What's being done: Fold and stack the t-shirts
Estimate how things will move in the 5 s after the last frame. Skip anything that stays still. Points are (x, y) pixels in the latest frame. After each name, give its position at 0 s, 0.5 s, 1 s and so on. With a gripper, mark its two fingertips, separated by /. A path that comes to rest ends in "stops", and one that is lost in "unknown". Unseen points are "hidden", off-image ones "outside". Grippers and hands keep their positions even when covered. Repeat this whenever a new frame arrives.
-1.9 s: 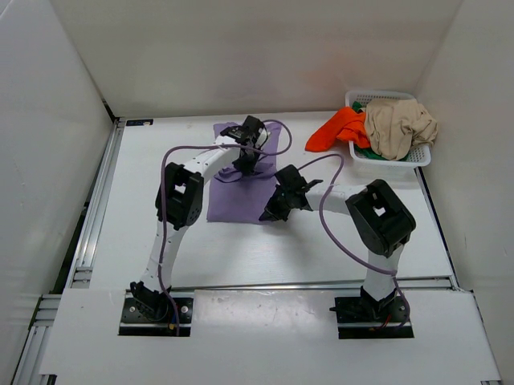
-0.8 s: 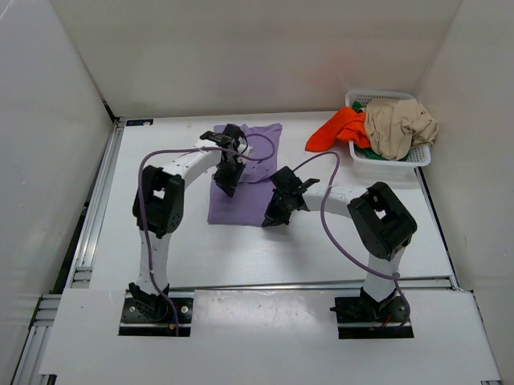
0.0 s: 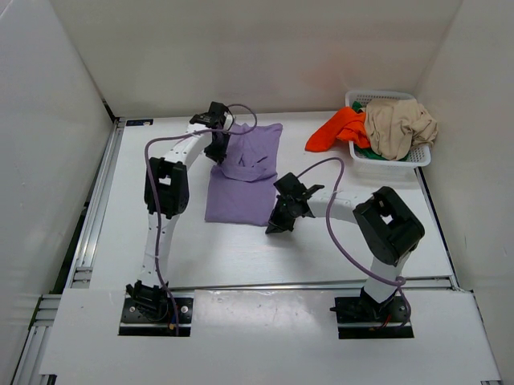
purple t-shirt: (244, 175) (244, 175) (244, 175) (250, 192) (255, 209) (260, 225) (262, 225) stops
robot's left gripper: (216, 160)/(221, 161) (204, 157)/(215, 158) (199, 211)/(211, 209) (210, 219)/(211, 219) (203, 245)/(207, 245) (217, 214)/(230, 227) (257, 220)/(267, 234) (266, 225)/(276, 240) (264, 215)/(275, 228) (248, 175)/(261, 185) (266, 235)/(273, 244)
robot's right gripper: (267, 231)/(267, 231) (266, 227)/(277, 233) (262, 218)/(273, 224) (267, 223)/(267, 223) (280, 244)/(280, 244) (299, 276)/(299, 276) (302, 276)/(302, 276) stops

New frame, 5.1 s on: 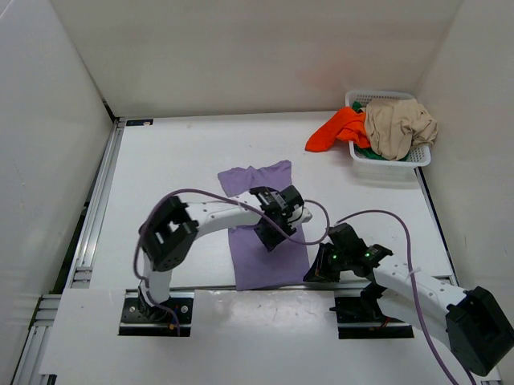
purple t-shirt: (264, 228) (267, 225) (270, 223) (271, 222) (271, 222) (271, 222) (271, 218) (271, 210) (270, 203) (268, 198) (267, 195)
robot's left gripper: (265, 241)/(271, 250) (267, 231)/(274, 238) (255, 194)/(266, 201) (213, 244)/(223, 253) (222, 239)/(239, 257) (226, 268)/(238, 280) (241, 272)/(248, 278) (240, 271)/(240, 271) (234, 226)/(235, 226) (230, 181)/(231, 181) (232, 175)/(233, 175)
robot's right gripper: (305, 278)/(305, 278) (308, 279)/(308, 279) (308, 278)/(308, 278) (307, 277)/(307, 277) (304, 275)/(304, 275) (303, 270)/(303, 270) (304, 269)/(304, 269) (309, 270)/(309, 270) (307, 229)/(307, 229) (301, 187)/(301, 187) (301, 177)/(301, 177)

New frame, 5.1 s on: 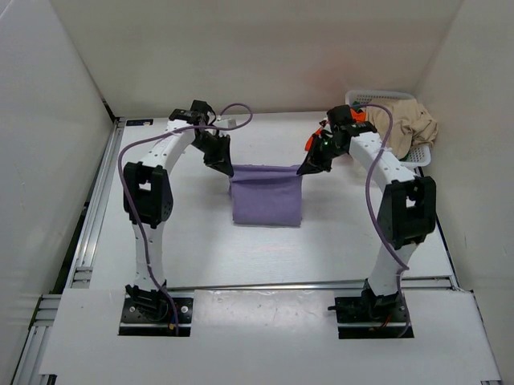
purple t-shirt: (267, 195) (266, 191) (265, 191) (261, 187) (261, 186) (248, 181) (215, 168) (182, 154) (164, 148) (153, 145) (142, 142)
robot's left gripper: (231, 174)/(232, 174) (213, 150)/(227, 150) (251, 157)/(256, 159) (233, 154)/(245, 157) (219, 152)/(238, 156) (221, 182)/(233, 183) (218, 181)/(219, 181) (150, 155)/(151, 154) (129, 141)/(131, 140) (108, 142)/(120, 139) (98, 128)/(122, 121)
robot's right gripper: (299, 173)/(299, 173) (304, 155)/(309, 159) (288, 170)/(288, 170) (288, 164)/(288, 164) (296, 161)/(296, 161) (307, 196)/(308, 196) (315, 191)/(315, 191) (323, 189)/(324, 189) (323, 185)/(324, 185) (323, 185)/(324, 185) (317, 169)/(332, 174)

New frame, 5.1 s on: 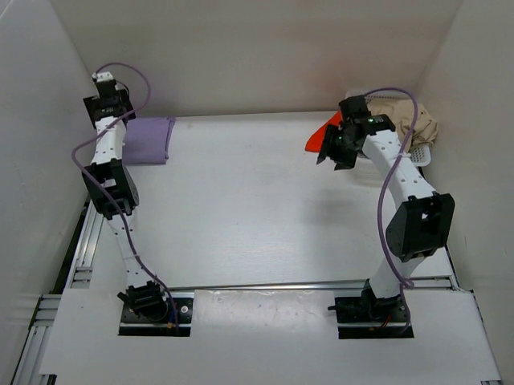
beige t-shirt: (398, 128) (398, 128) (398, 126) (399, 116) (383, 135) (241, 196) (235, 190) (232, 187) (248, 178) (260, 173) (255, 182)
orange t-shirt: (341, 131) (341, 131) (341, 131) (344, 131) (351, 133) stops
robot's left gripper: (98, 120)/(123, 114) (129, 120)/(158, 118) (148, 168)/(174, 165) (116, 148)/(149, 144) (101, 168)/(138, 164) (112, 192)/(146, 188) (179, 210)/(205, 220) (205, 208)/(212, 212) (198, 186)/(200, 187) (161, 143)/(163, 144) (197, 148)/(199, 148)
robot's right gripper: (319, 161)/(336, 167) (396, 108)/(411, 124) (402, 137)/(403, 137) (430, 81)/(431, 82) (398, 69)/(400, 69) (246, 157)/(266, 162) (269, 179)/(283, 184) (262, 182)/(265, 183) (275, 176)/(275, 176) (357, 138)/(357, 138) (331, 160)/(331, 160)

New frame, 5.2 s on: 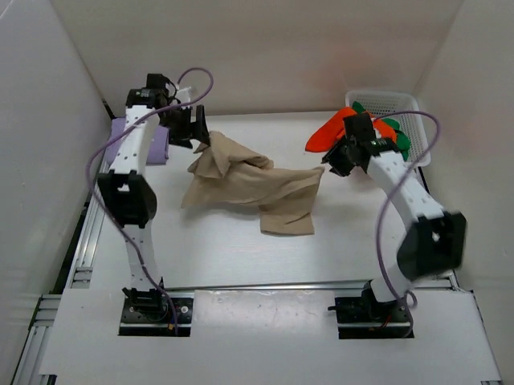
beige t-shirt: (254, 184) (255, 184) (254, 184) (255, 184) (264, 189) (273, 194) (286, 195) (285, 200) (282, 206) (284, 223) (283, 231)
robot's left gripper: (193, 147)/(211, 144) (171, 179)/(194, 175) (158, 200)/(185, 197) (149, 202)/(176, 199) (148, 201)/(175, 198) (149, 200)/(177, 197) (208, 210)/(231, 222) (234, 222)/(249, 238) (229, 216)/(230, 217) (215, 213)/(216, 214) (176, 196)/(196, 187)
robot's right gripper: (322, 161)/(331, 169) (297, 187)/(317, 193) (298, 223)/(300, 224) (279, 163)/(279, 163) (277, 68)/(277, 68) (265, 82)/(265, 82) (323, 113)/(323, 113) (330, 152)/(330, 152) (358, 155)/(358, 155) (390, 160)/(390, 160) (353, 172)/(353, 172)

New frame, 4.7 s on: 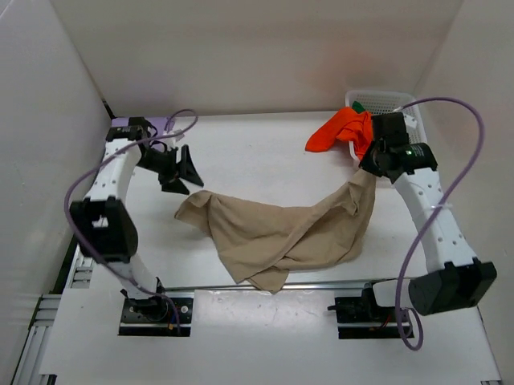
beige t-shirt: (285, 231) (281, 232) (281, 232) (281, 232) (285, 209) (258, 117) (256, 150) (254, 185) (251, 189) (254, 158) (273, 133)
robot's left gripper: (190, 193)/(204, 185) (210, 200)/(233, 211) (227, 259)/(240, 284) (238, 270)/(238, 272) (199, 166)/(201, 167) (150, 79)/(152, 79) (171, 218)/(173, 219) (155, 250)/(157, 251) (150, 258)/(153, 259) (148, 90)/(151, 90) (147, 113)/(150, 112)
robot's right gripper: (368, 166)/(368, 166) (349, 180)/(349, 180) (349, 189)/(349, 189) (352, 192)/(352, 192) (364, 125)/(364, 125) (389, 77)/(389, 77) (338, 229)/(338, 229) (339, 241)/(339, 241) (349, 244)/(349, 244) (348, 77)/(348, 77) (370, 89)/(370, 89)

